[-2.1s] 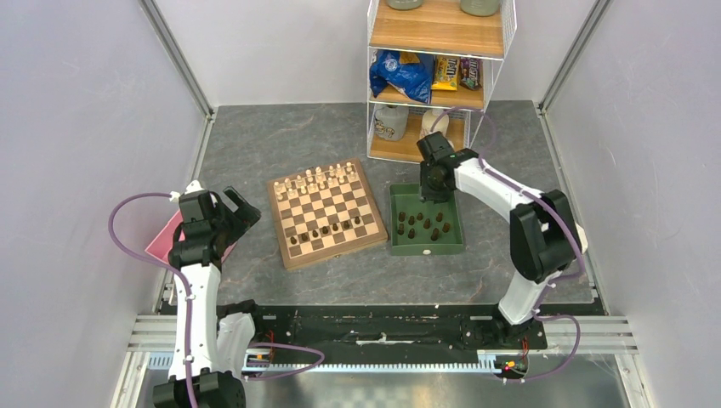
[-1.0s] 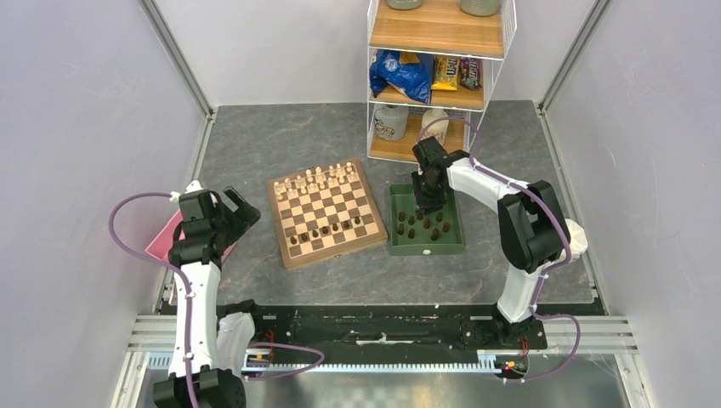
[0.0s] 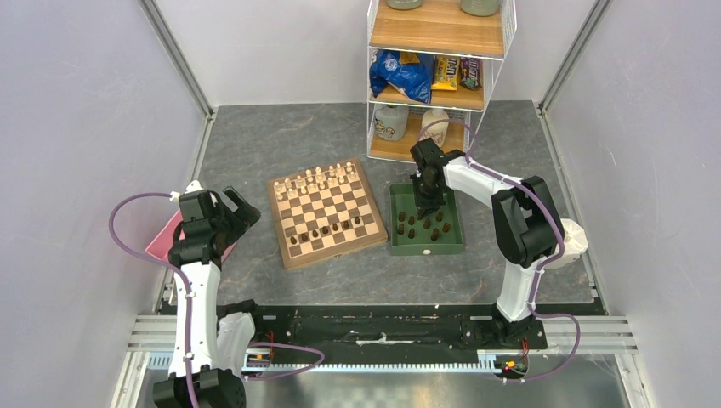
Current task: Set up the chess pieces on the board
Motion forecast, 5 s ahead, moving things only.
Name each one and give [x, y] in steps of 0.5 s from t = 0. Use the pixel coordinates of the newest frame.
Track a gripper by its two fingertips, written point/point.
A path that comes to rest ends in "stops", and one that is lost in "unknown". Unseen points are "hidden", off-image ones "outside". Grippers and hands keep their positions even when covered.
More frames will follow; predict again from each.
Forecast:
dark chess pawn: [420, 216] [417, 194] [371, 211] [368, 215] stops
robot's right gripper: [419, 215]/[421, 215] [417, 194]/[418, 194] [372, 210]/[373, 210] [370, 215]/[372, 214] [368, 215]/[370, 214] [360, 216]/[372, 212] [398, 186]/[416, 185] [434, 200]/[448, 202] [434, 207]/[446, 209] stops

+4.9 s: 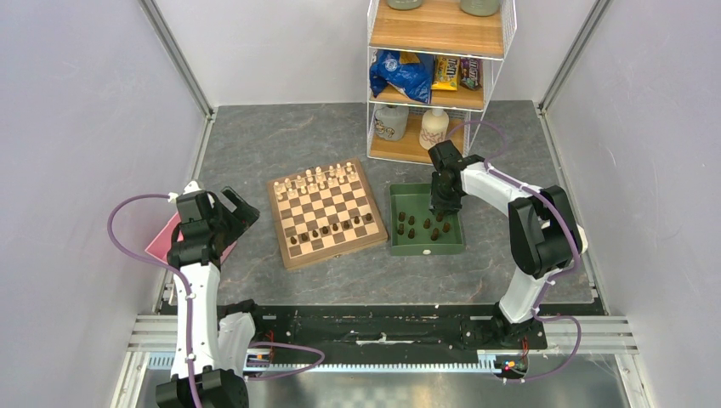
dark chess rook: [439, 216] [438, 216] [438, 216] [438, 207] hidden hidden [297, 250] stops
robot's right gripper: [435, 212]/[444, 213] [437, 213]/[442, 214] [438, 215]/[440, 215] [438, 202]/[440, 203] [370, 197]/[373, 196] [304, 245]/[306, 243] [298, 248]/[300, 247] [296, 249]/[298, 248] stops

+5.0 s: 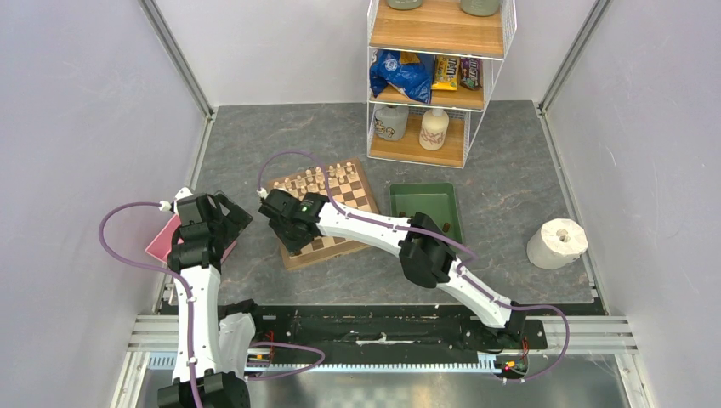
robot's right gripper: [292, 250]/[298, 246] [294, 248]/[297, 246] [292, 247]/[296, 245] [290, 247]/[295, 244] [290, 247]/[297, 243] [311, 227]/[321, 222] [409, 199]/[420, 199] [410, 210]/[421, 210] [415, 204]/[426, 205] [397, 209]/[410, 209] [396, 212]/[406, 210]

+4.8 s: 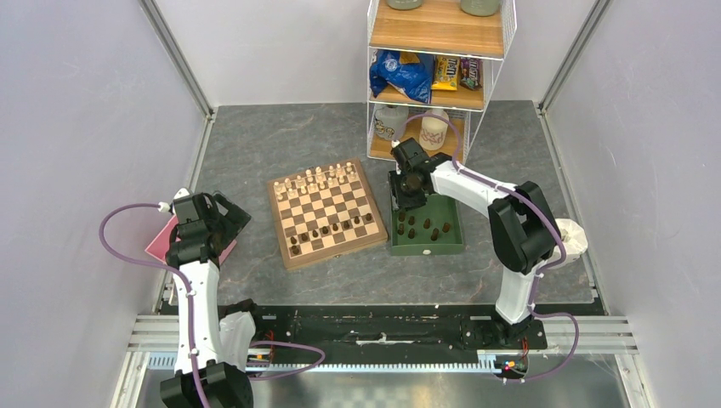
dark chess knight: [401, 216] [401, 216] [401, 216] [401, 216] [400, 208] [398, 198] [332, 228] [310, 242] stops
robot's right gripper: [395, 210]/[405, 209] [397, 213]/[405, 211] [397, 215]/[404, 213] [398, 215]/[402, 215] [399, 210]/[403, 209] [397, 195]/[401, 194] [331, 225]/[334, 224] [307, 241]/[310, 239] stops

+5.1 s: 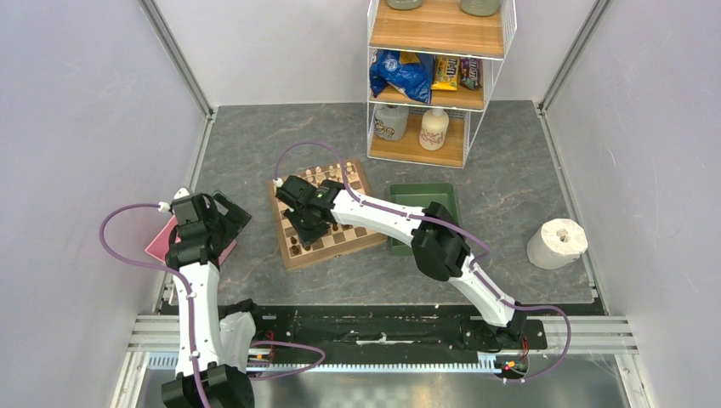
robot's right gripper: [305, 244]/[309, 242] [304, 244]/[308, 242] [302, 246]/[310, 241] [321, 226]/[332, 220] [409, 205]/[421, 204] [419, 208]/[430, 209] [427, 208]/[439, 208] [431, 207]/[444, 208] [411, 227]/[423, 227] [408, 230]/[418, 230] [408, 232]/[416, 232]

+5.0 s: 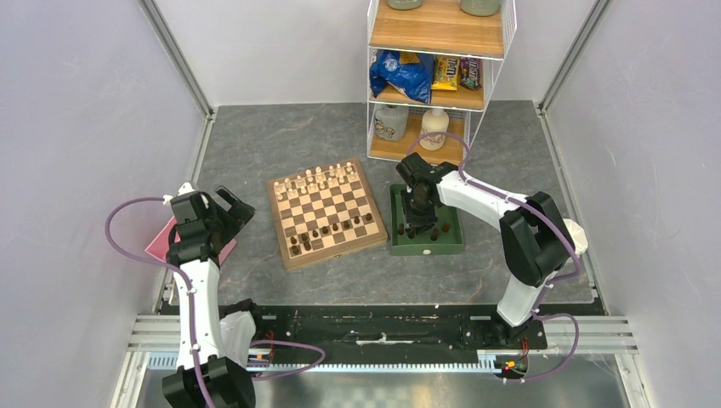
dark chess bishop: [411, 233] [411, 233] [415, 229] [394, 215] [351, 231] [326, 240] [319, 242] stops
robot's right gripper: [408, 232]/[416, 232] [411, 232]/[416, 231] [416, 227]/[418, 227] [405, 206]/[407, 205] [350, 225]/[352, 224] [323, 241]/[325, 240] [319, 241]/[321, 240] stops

